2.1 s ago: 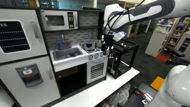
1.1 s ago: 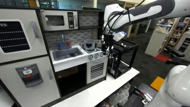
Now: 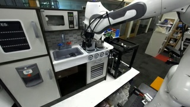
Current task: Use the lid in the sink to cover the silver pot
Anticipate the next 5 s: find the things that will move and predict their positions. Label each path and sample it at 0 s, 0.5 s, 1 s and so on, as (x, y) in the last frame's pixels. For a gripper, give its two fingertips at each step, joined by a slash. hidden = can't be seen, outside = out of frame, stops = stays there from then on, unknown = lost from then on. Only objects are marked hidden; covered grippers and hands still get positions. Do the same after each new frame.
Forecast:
grey lid with black knob: (72, 55) (72, 55) (72, 55) (72, 55) (72, 55) (72, 55) (72, 52) (73, 49) (74, 46) (79, 45) (85, 43)
gripper: (89, 44)/(85, 49) (80, 44)/(73, 49) (80, 49)/(71, 52) (78, 51)/(70, 54) (77, 53)/(69, 55) (76, 55)/(70, 57) (75, 54)/(72, 55) (75, 50)/(72, 51) (76, 45)/(73, 46) (79, 44)/(77, 46) (88, 42)/(86, 44)

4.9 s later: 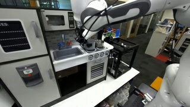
grey lid with black knob: (83, 44) (91, 40) (99, 36) (104, 37) (103, 40) (101, 41) (99, 41) (98, 42) stops
gripper: (86, 43)/(83, 44) (97, 40)/(95, 42) (108, 37)/(105, 39) (113, 39)/(111, 40) (112, 42)/(110, 43) (109, 42)/(107, 44) (107, 41)/(106, 43) (105, 42)/(104, 43) (104, 41)/(103, 43) (104, 41)/(102, 43) (105, 40)/(102, 43)

